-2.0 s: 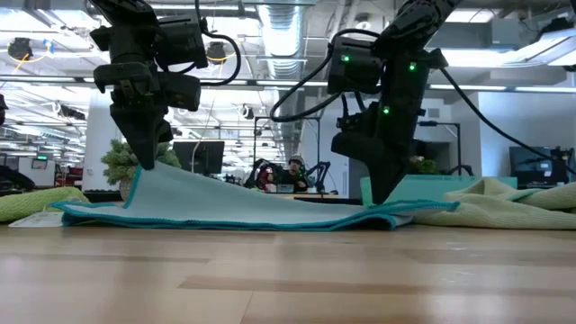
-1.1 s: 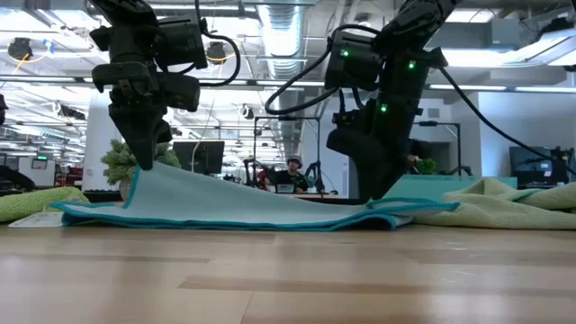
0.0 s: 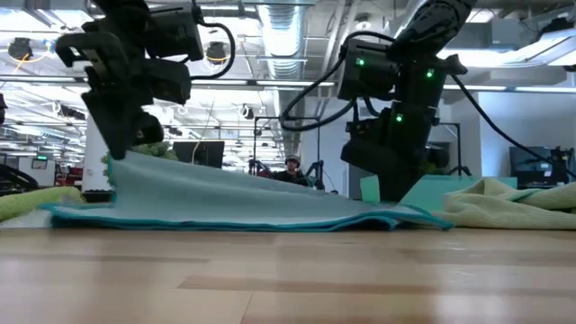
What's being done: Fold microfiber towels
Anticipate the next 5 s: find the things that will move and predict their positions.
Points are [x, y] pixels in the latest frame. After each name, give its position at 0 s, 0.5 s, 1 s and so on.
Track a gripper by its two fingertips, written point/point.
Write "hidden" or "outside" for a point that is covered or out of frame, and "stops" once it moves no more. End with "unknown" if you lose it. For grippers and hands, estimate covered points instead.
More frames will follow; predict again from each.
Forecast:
light blue towel with teal trim: [222, 201] [215, 199] [211, 198] [207, 196] [207, 193] [214, 194] [198, 198] [189, 200] [189, 200] [189, 200] [184, 197]
robot's left gripper: [117, 159]/[117, 159] [125, 139]/[125, 139] [129, 138]/[129, 138] [129, 138]/[129, 138] [116, 142]/[116, 142] [106, 147]/[106, 147] [104, 147]/[104, 147] [109, 148]/[109, 148] stops
robot's right gripper: [385, 211]/[385, 211] [360, 183]/[365, 183] [341, 208]/[355, 208] [347, 208]/[351, 208] [360, 210]/[361, 210] [369, 207]/[369, 207] [364, 195]/[373, 195] [328, 188]/[341, 190] [333, 201]/[341, 201] [336, 203]/[343, 204] [340, 204]/[340, 204]

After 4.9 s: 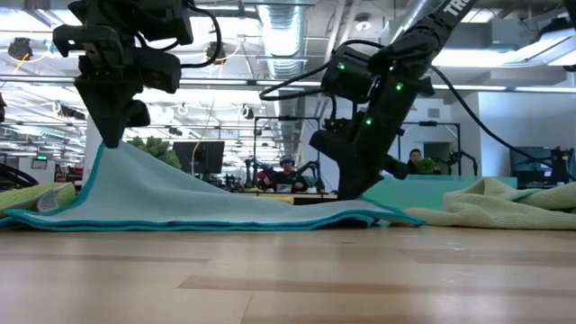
light blue towel with teal trim: [189, 200] [170, 189] [151, 179] [138, 172] [155, 182] [243, 212] [243, 212] [245, 217] [182, 214] [161, 220] [163, 226]
robot's left gripper: [110, 147]/[110, 147] [130, 111]/[130, 111] [124, 83]/[124, 83] [143, 83]/[143, 83] [138, 96]/[138, 96] [150, 144]/[149, 142] [160, 171]/[150, 166] [127, 236]/[127, 236] [176, 136]/[176, 136] [175, 141]/[154, 127] [173, 203]/[140, 201]
robot's right gripper: [339, 205]/[341, 205] [356, 202]/[356, 202] [358, 201]/[359, 201] [279, 151]/[280, 151] [299, 227]/[299, 227] [337, 125]/[337, 125] [322, 203]/[323, 203] [335, 214]/[336, 214] [320, 129]/[320, 129] [245, 148]/[245, 148] [220, 223]/[221, 223]

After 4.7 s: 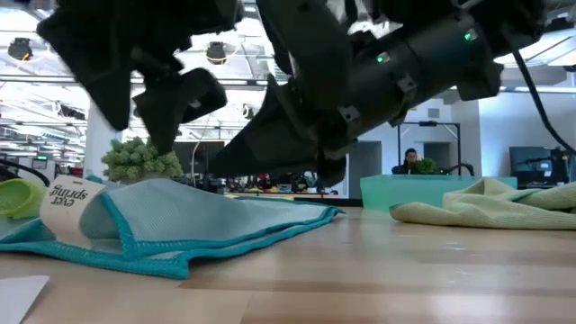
light blue towel with teal trim: [164, 225] [162, 226] [210, 224] [202, 225] [191, 226] stops
robot's left gripper: [160, 153]/[118, 132] [175, 222]/[153, 223] [204, 208]/[192, 203] [155, 230]/[129, 227] [153, 231]/[128, 228] [153, 231]/[128, 228] [153, 231]/[128, 228] [152, 229]/[126, 226] [151, 164]/[115, 149] [91, 187]/[26, 186] [68, 233]/outside
robot's right gripper: [213, 166]/[213, 167] [248, 240]/[248, 240] [309, 170]/[309, 170] [294, 207]/[294, 207] [275, 194]/[276, 194] [289, 221]/[289, 221] [284, 180]/[285, 180] [279, 215]/[279, 215] [310, 173]/[310, 174] [362, 182]/[360, 183] [376, 198]/[370, 196]

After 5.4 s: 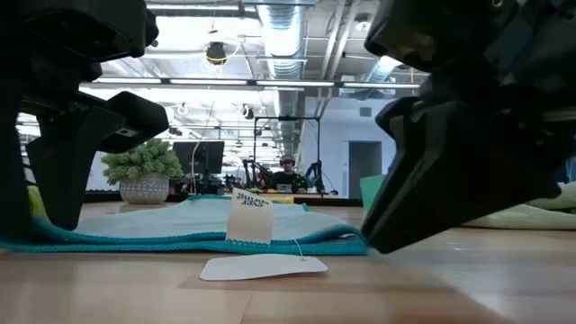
light blue towel with teal trim: [189, 227] [192, 227] [190, 227] [188, 227] [187, 227] [187, 226] [189, 220] [190, 214] [177, 218] [165, 222] [157, 221]
robot's left gripper: [57, 234]/[14, 239] [60, 233]/[51, 234] [50, 235]/[50, 235] [39, 237]/[39, 237] [34, 238]/[33, 238] [33, 238]/[33, 238] [50, 234]/[50, 234] [81, 177]/[81, 177] [96, 154]/[96, 154] [110, 161]/[110, 161] [32, 167]/[32, 167]
robot's right gripper: [374, 248]/[365, 237] [370, 241]/[361, 226] [373, 224]/[350, 192] [412, 235]/[374, 189] [380, 244]/[350, 203] [362, 245]/[341, 219] [335, 204]/[333, 202] [291, 136]/[291, 136] [300, 209]/[300, 209] [290, 250]/[290, 250] [282, 257]/[282, 257]

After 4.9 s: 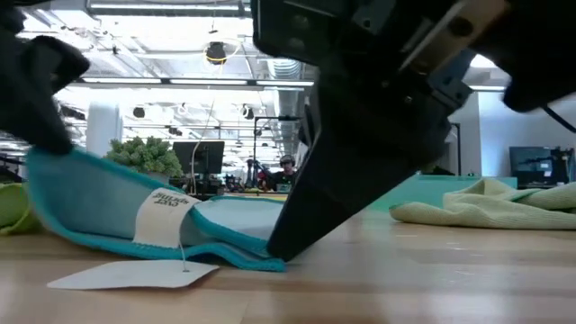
light blue towel with teal trim: [157, 219] [154, 230] [156, 236] [159, 237] [161, 237] [160, 239] [159, 240] [159, 240] [159, 240] [161, 240] [164, 234]
robot's left gripper: [66, 154]/[66, 154] outside outside outside outside outside outside outside outside outside outside
robot's right gripper: [280, 254]/[280, 254] [294, 266]/[294, 266] [336, 290]/[336, 290] [341, 289]/[340, 289] [345, 291]/[342, 290] [335, 277]/[329, 276] [338, 248]/[331, 249] [320, 207]/[302, 214] [293, 191]/[269, 202] outside/[295, 320] [315, 313]/[314, 311]

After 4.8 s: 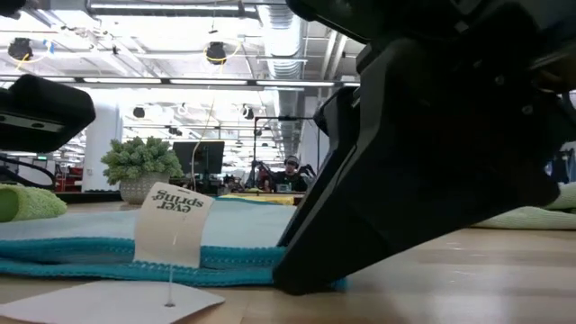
light blue towel with teal trim: [162, 240] [166, 226] [209, 141] [241, 196] [284, 224] [284, 228] [284, 231] [284, 231] [277, 226] [273, 224] [283, 226]
robot's left gripper: outside outside outside [116, 100]/[116, 100] [221, 164]/[221, 164] [233, 166]/[230, 168] [236, 149]/[225, 149] [232, 201]/[232, 201] [221, 218]/[221, 218] [243, 195]/[243, 195] [240, 217]/[240, 217]
robot's right gripper: outside/[305, 317] [339, 229]/[338, 228] [414, 16]/[413, 17] [324, 87]/[324, 88] [385, 180]/[385, 180] [378, 188]/[379, 187] [374, 151]/[377, 150] [384, 159]/[384, 159] [376, 216]/[376, 216] [366, 198]/[366, 198] [372, 220]/[372, 220]

